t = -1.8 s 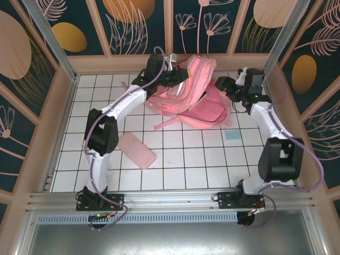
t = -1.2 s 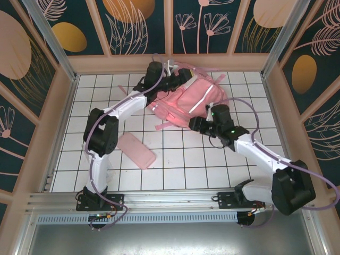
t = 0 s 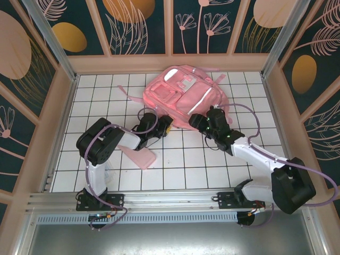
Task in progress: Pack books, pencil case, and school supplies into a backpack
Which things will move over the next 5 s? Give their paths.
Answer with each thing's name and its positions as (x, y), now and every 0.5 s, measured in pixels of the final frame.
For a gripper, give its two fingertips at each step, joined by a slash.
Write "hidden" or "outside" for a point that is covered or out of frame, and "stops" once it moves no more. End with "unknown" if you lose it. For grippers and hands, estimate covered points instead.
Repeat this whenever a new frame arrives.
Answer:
robot's left gripper: (170, 123)/(172, 117) (173, 116)/(173, 116) (175, 109)/(175, 109) (177, 107)/(177, 107) (176, 106)/(177, 106) (177, 107)/(177, 107) (173, 107)/(173, 107) stops
robot's right gripper: (193, 114)/(203, 119) (196, 116)/(206, 121) (189, 121)/(198, 125) (183, 120)/(192, 122) (184, 115)/(184, 115) (194, 122)/(194, 122) (201, 126)/(203, 126) (182, 119)/(192, 118) (182, 113)/(190, 114) (181, 112)/(188, 113) (184, 111)/(184, 111)

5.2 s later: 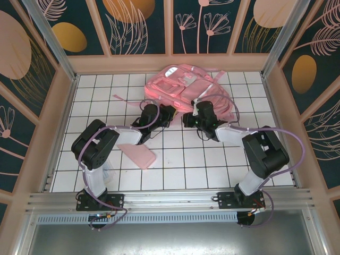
pink backpack: (189, 92) (183, 92) (178, 92) (174, 92) (171, 92) (171, 93) (167, 94) (167, 90) (167, 91) (158, 89) (146, 96)
robot's left gripper: (174, 105)/(174, 105) (171, 106)/(171, 106) (160, 105)/(160, 105) (146, 106)/(151, 95) (153, 112)/(156, 102) (159, 111)/(159, 110) (154, 110)/(154, 109) (150, 99)/(150, 99) (148, 102)/(148, 102) (137, 102)/(141, 100) (119, 111)/(128, 98)
robot's right gripper: (186, 113)/(186, 113) (193, 121)/(193, 121) (202, 125)/(202, 125) (168, 110)/(169, 110) (154, 115)/(155, 115) (166, 123)/(167, 123) (187, 115)/(188, 114) (182, 116)/(183, 116) (201, 111)/(201, 111) (194, 98)/(195, 98) (166, 107)/(167, 107)

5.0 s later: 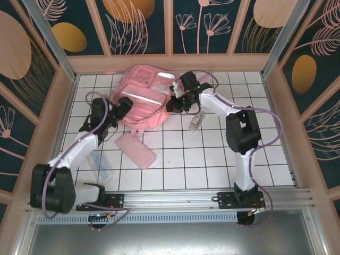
pink backpack: (146, 96) (140, 99) (160, 98) (172, 99) (174, 95) (176, 94) (179, 94) (179, 95) (179, 96) stops
small clear plastic case: (197, 122) (197, 122) (197, 122) (196, 126) (194, 130) stops
robot's left gripper: (119, 112)/(128, 99) (120, 118)/(128, 103) (130, 111)/(138, 98) (141, 99)/(150, 87) (129, 92)/(140, 80) (141, 116)/(144, 102) (151, 110)/(151, 110) (151, 109)/(151, 108) (134, 107)/(143, 96) (150, 103)/(161, 98) (173, 109)/(183, 109)
robot's right gripper: (166, 107)/(166, 107) (168, 102)/(168, 103) (184, 101)/(185, 101) (172, 114)/(172, 114) (162, 111)/(162, 111) (161, 113)/(162, 113) (173, 124)/(173, 124) (194, 119)/(197, 119) (192, 105)/(207, 106) (199, 88)/(214, 92) (206, 103)/(216, 108)

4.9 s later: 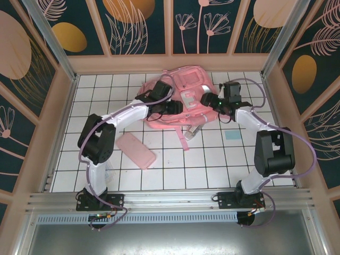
pink backpack: (179, 99) (178, 98) (175, 99) (169, 97) (164, 96) (159, 98) (159, 98) (159, 98) (159, 98) (160, 98) (162, 97)
small clear plastic case: (193, 131) (193, 131) (191, 132) (184, 134) (178, 136) (171, 140) stops
robot's left gripper: (171, 105)/(180, 104) (169, 116)/(182, 116) (166, 116)/(179, 116) (149, 109)/(162, 111) (157, 116)/(170, 111) (153, 114)/(164, 109) (154, 113)/(164, 108) (156, 115)/(160, 113) (156, 113)/(157, 113) (143, 109)/(143, 109) (143, 111)/(150, 110)
robot's right gripper: (205, 96)/(216, 100) (205, 112)/(213, 115) (188, 110)/(196, 112) (206, 101)/(216, 104) (198, 107)/(198, 107) (190, 110)/(190, 110) (190, 110)/(190, 110) (190, 110)/(190, 110) (189, 110)/(190, 110) (192, 110)/(192, 110) (193, 109)/(193, 109)

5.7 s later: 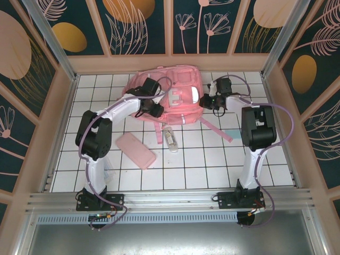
robot's left gripper: (152, 105)/(159, 109) (159, 107)/(164, 111) (159, 109)/(164, 113) (162, 109)/(162, 109) (162, 108)/(162, 108) (156, 109)/(157, 109) (148, 111)/(149, 111) (153, 108)/(153, 108) (172, 94)/(172, 94) (150, 114)/(155, 115) (149, 116)/(156, 118)
robot's right gripper: (202, 100)/(202, 100) (201, 100)/(202, 100) (201, 100)/(202, 100) (202, 100)/(202, 100) (202, 100)/(202, 100) (201, 101)/(201, 101) (202, 100)/(202, 100) (204, 92)/(210, 93) (197, 91)/(209, 95) (186, 103)/(196, 108) (188, 105)/(196, 111)

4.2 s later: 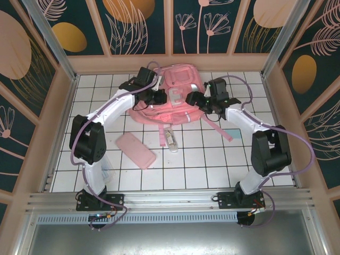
pink backpack: (169, 96) (166, 96) (168, 95) (169, 95) (170, 95) (170, 95) (171, 94) (172, 93) (173, 93) (175, 94) (177, 95)
robot's left gripper: (164, 96)/(165, 96) (148, 115)/(155, 117) (152, 115)/(153, 115) (155, 108)/(156, 108) (155, 112)/(159, 113) (160, 115)/(167, 116) (162, 115)/(169, 116) (165, 113)/(166, 113) (166, 113)/(167, 113) (168, 110)/(169, 110) (174, 112)/(175, 112)
robot's right gripper: (189, 96)/(199, 100) (188, 106)/(196, 111) (189, 105)/(197, 110) (192, 104)/(201, 109) (197, 102)/(205, 107) (197, 102)/(205, 107) (197, 103)/(205, 108) (197, 103)/(206, 107) (197, 103)/(206, 107) (194, 100)/(205, 105) (186, 96)/(191, 104)

